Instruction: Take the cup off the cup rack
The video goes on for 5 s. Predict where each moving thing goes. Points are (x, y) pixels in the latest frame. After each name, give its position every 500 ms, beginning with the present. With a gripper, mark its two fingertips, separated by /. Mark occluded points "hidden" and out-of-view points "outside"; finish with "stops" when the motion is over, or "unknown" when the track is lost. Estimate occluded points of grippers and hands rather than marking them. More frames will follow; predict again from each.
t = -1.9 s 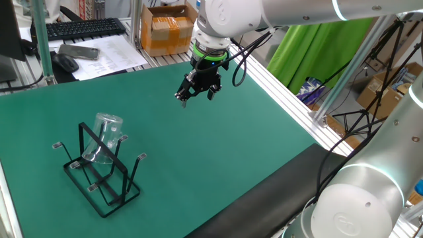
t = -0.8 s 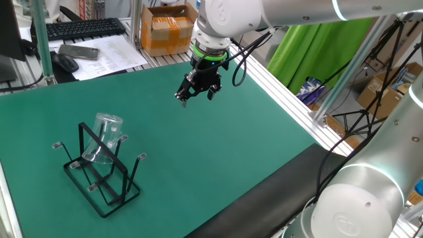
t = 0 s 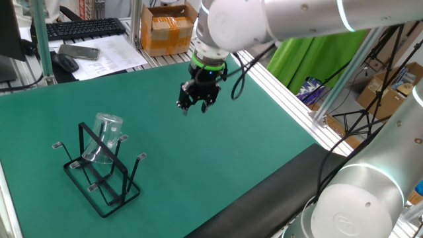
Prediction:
gripper: (183, 114)/(203, 110) (187, 117)/(196, 117) (187, 118)/(187, 118) (176, 124)/(176, 124) (168, 128)/(168, 128) (161, 134)/(161, 134) (160, 137)/(160, 137) (157, 142)/(157, 142) stops

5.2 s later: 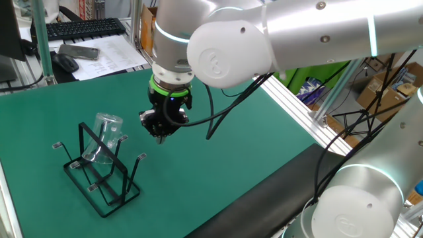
gripper: (158, 142)/(158, 142) (157, 142)/(157, 142) (153, 142)/(154, 142) (135, 143)/(148, 144) (117, 140)/(148, 146) (106, 143)/(143, 153) (101, 146)/(137, 159) (103, 144)/(133, 157) (103, 145)/(131, 157) (103, 146)/(133, 154) (103, 147)/(134, 151)

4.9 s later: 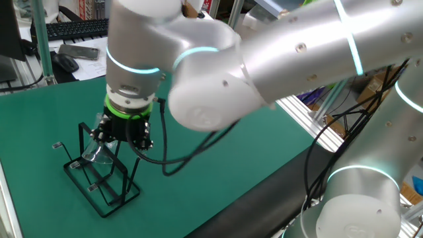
gripper: (104, 147)/(135, 153) (103, 148)/(134, 150) (103, 149)/(135, 150) (104, 149)/(135, 150) (103, 150)/(135, 149) (104, 149)/(135, 150) (106, 144)/(137, 144) (104, 140)/(135, 140) (104, 138)/(134, 141) (100, 138)/(129, 144) (100, 134)/(128, 143)

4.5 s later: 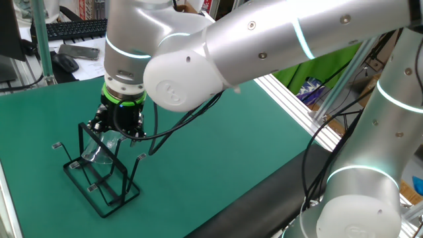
gripper: (100, 138)/(129, 144) (100, 134)/(128, 143) (92, 134)/(119, 143) (93, 129)/(121, 138) (94, 126)/(122, 134) (95, 121)/(123, 129) (89, 119)/(117, 128) (88, 119)/(115, 129) (84, 121)/(112, 130) stops

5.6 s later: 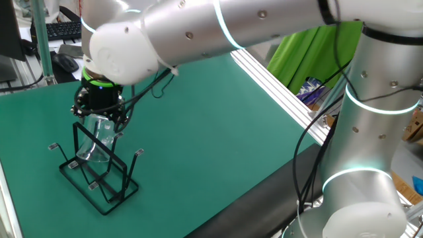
clear glass cup: (96, 138) (96, 138) (96, 138) (96, 138) (96, 138) (96, 137) (96, 136) (96, 135) (96, 131) stops
gripper: (84, 122)/(113, 129) (85, 122)/(113, 129) (85, 122)/(113, 130) (82, 121)/(111, 128) (79, 117)/(114, 127) (78, 117)/(113, 126) (81, 118)/(110, 124) (83, 116)/(111, 121) (84, 112)/(110, 116) stops

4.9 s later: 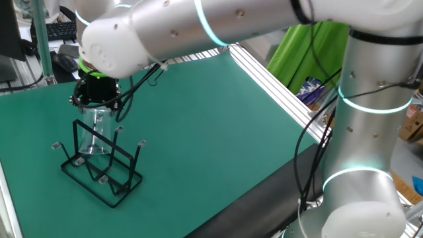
clear glass cup: (96, 129) (98, 127) (98, 127) (97, 126) (97, 124) (98, 119) (99, 113) (101, 108) stops
gripper: (84, 112)/(110, 114) (86, 111)/(112, 113) (87, 110)/(113, 112) (86, 109)/(112, 111) (83, 107)/(109, 109) (86, 99)/(113, 101) (83, 95)/(110, 96) (86, 90)/(114, 91) stops

